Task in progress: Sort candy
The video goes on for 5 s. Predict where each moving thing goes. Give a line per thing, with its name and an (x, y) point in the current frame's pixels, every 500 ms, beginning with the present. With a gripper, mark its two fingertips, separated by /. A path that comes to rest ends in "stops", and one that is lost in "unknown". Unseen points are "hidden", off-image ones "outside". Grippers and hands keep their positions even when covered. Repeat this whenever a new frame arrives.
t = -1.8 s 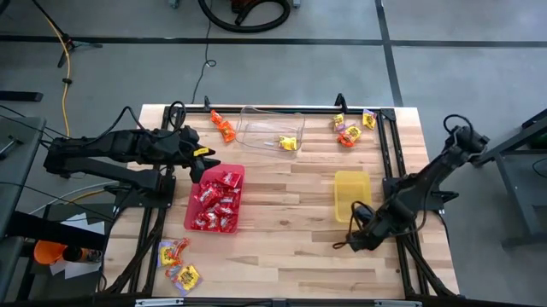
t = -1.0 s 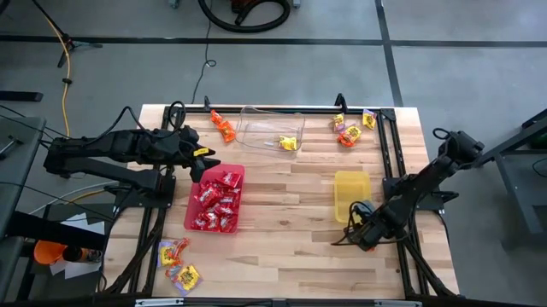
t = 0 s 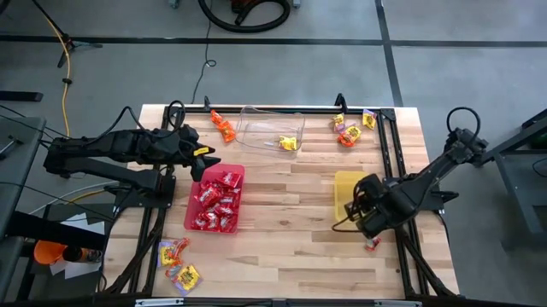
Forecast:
yellow and purple candy: (351, 133) (351, 133) (351, 133) (351, 133) (351, 133) (352, 134) hidden (293, 116) hidden hidden (267, 136)
robot's left gripper: (215, 151)/(220, 159) (215, 151)/(220, 159) (217, 153)/(221, 163) (220, 139)/(225, 148) (218, 123)/(225, 129) (218, 117)/(225, 124) (210, 109)/(218, 116) (213, 109)/(219, 118) (212, 111)/(218, 120) (216, 122)/(221, 130) (221, 131)/(227, 136)
robot's right gripper: (361, 197)/(362, 197) (357, 203)/(368, 197) (351, 146)/(364, 148) (351, 126)/(360, 132) (357, 129)/(366, 136) (356, 135)/(363, 140) (351, 118)/(351, 118) (299, 113)/(299, 113) (279, 122)/(282, 121) (283, 145)/(290, 139) (333, 222)/(339, 213)

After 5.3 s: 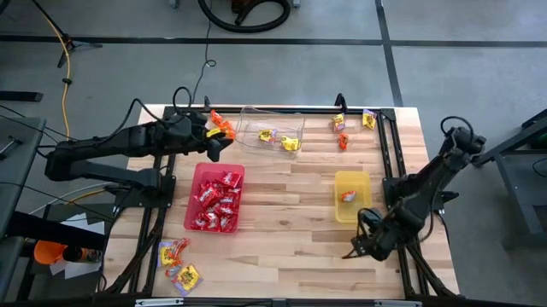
orange and silver candy: hidden hidden hidden (349, 211) (348, 200) (349, 198) hidden (344, 201) stops
robot's left gripper: (225, 135)/(232, 140) (229, 139)/(236, 145) (228, 139)/(235, 146) (223, 136)/(228, 143) (224, 144)/(228, 150) (224, 146)/(228, 152) (200, 222)/(204, 231) (171, 247)/(180, 255) (175, 242)/(180, 253) (174, 237)/(180, 244) (177, 239)/(183, 246)
robot's right gripper: (363, 247)/(374, 242) (367, 246)/(380, 242) (370, 249)/(376, 247) (359, 250)/(360, 249) (352, 205)/(353, 205) (348, 206)/(358, 202) (332, 195)/(341, 191) (329, 188)/(339, 184) stops

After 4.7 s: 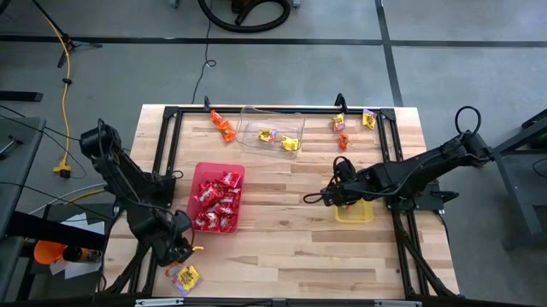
orange wrapped candy: hidden hidden (188, 250) (218, 205) (251, 185) (264, 181) (266, 180) (276, 181) (290, 181) hidden hidden
robot's left gripper: (177, 239)/(182, 246) (176, 241)/(182, 247) (183, 250)/(184, 251) (216, 203)/(216, 203) (257, 178)/(257, 178) (267, 180)/(267, 180) (267, 179)/(268, 180) (267, 176)/(268, 180) (240, 169)/(243, 179) (223, 170)/(227, 178) (224, 171)/(228, 178)
robot's right gripper: (327, 188)/(337, 184) (328, 188)/(337, 184) (323, 189)/(332, 184) (288, 191)/(289, 181) (268, 177)/(270, 166) (265, 180)/(268, 169) (264, 179)/(267, 170) (266, 175)/(266, 174) (270, 174)/(270, 173) (338, 190)/(338, 189) (349, 194)/(354, 192)

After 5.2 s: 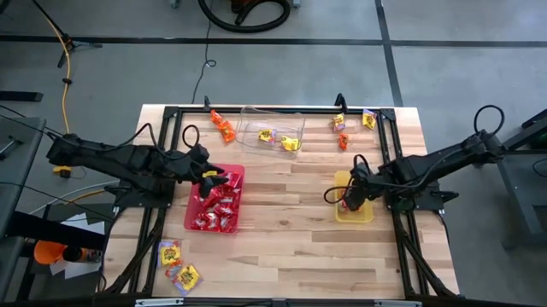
large orange candy: (227, 130) (227, 130) (227, 130) (227, 130) (225, 129) (223, 127) (220, 125) (228, 139) (238, 156) (247, 169) (255, 172)
robot's left gripper: (224, 172)/(228, 180) (219, 180)/(222, 188) (213, 131)/(221, 138) (215, 123)/(224, 126) (217, 130)/(226, 131) (215, 131)/(223, 130) (217, 128)/(217, 128) (209, 107)/(209, 107) (233, 140)/(233, 140) (243, 166)/(243, 166) (253, 167)/(253, 167)
robot's right gripper: (348, 198)/(356, 193) (327, 191)/(334, 186) (322, 178)/(329, 175) (320, 178)/(327, 175) (321, 168)/(329, 167) (321, 171)/(328, 169) (321, 172)/(328, 169) (318, 170)/(324, 167) (310, 169)/(312, 163) (284, 179)/(287, 171) (257, 175)/(263, 163)

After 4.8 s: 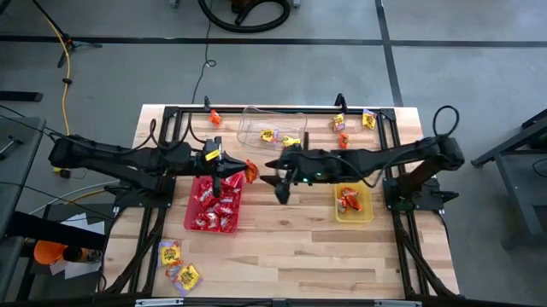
large orange candy: (251, 171) (262, 173) (262, 172) (280, 168) (331, 188) (349, 204) (351, 210) stops
robot's left gripper: (248, 166)/(248, 166) (259, 168)/(259, 168) (260, 167)/(260, 167) (237, 155)/(239, 162) (226, 156)/(231, 164) (228, 158)/(232, 167) (228, 158)/(232, 167) (227, 158)/(231, 167) (224, 150)/(230, 158) (224, 150)/(229, 157) (216, 147)/(220, 155)
robot's right gripper: (262, 177)/(267, 166) (258, 178)/(263, 166) (263, 171)/(263, 170) (276, 166)/(276, 166) (341, 188)/(341, 188) (354, 203)/(356, 201) (339, 203)/(348, 198) (325, 152)/(336, 153) (341, 141)/(353, 140) (338, 145)/(346, 144) (337, 140)/(337, 140)

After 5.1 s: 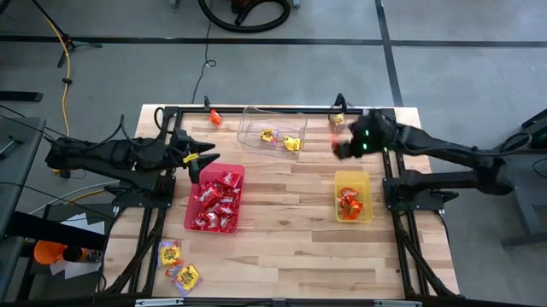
small orange candy: (335, 146) (344, 179) (348, 192) stops
orange wrapped candy: (215, 118) (215, 118) (215, 118) (215, 118) (215, 118) (215, 118) (216, 119) (219, 123) (235, 148) (251, 172) (264, 181)
robot's left gripper: (216, 147)/(219, 155) (221, 155)/(224, 164) (224, 157)/(227, 165) (224, 152)/(228, 160) (233, 123)/(240, 126) (208, 113)/(217, 113) (208, 120)/(217, 119) (215, 113)/(215, 113) (228, 111)/(228, 111) (248, 167)/(248, 167) (265, 183)/(265, 183)
robot's right gripper: (335, 148)/(335, 148) (350, 200)/(350, 200) (349, 198)/(356, 196) (307, 183)/(312, 175) (303, 136)/(307, 128) (308, 121)/(314, 117) (310, 124)/(317, 119) (310, 126)/(317, 121) (309, 120)/(314, 118) (304, 172)/(302, 163) (287, 193)/(286, 178)

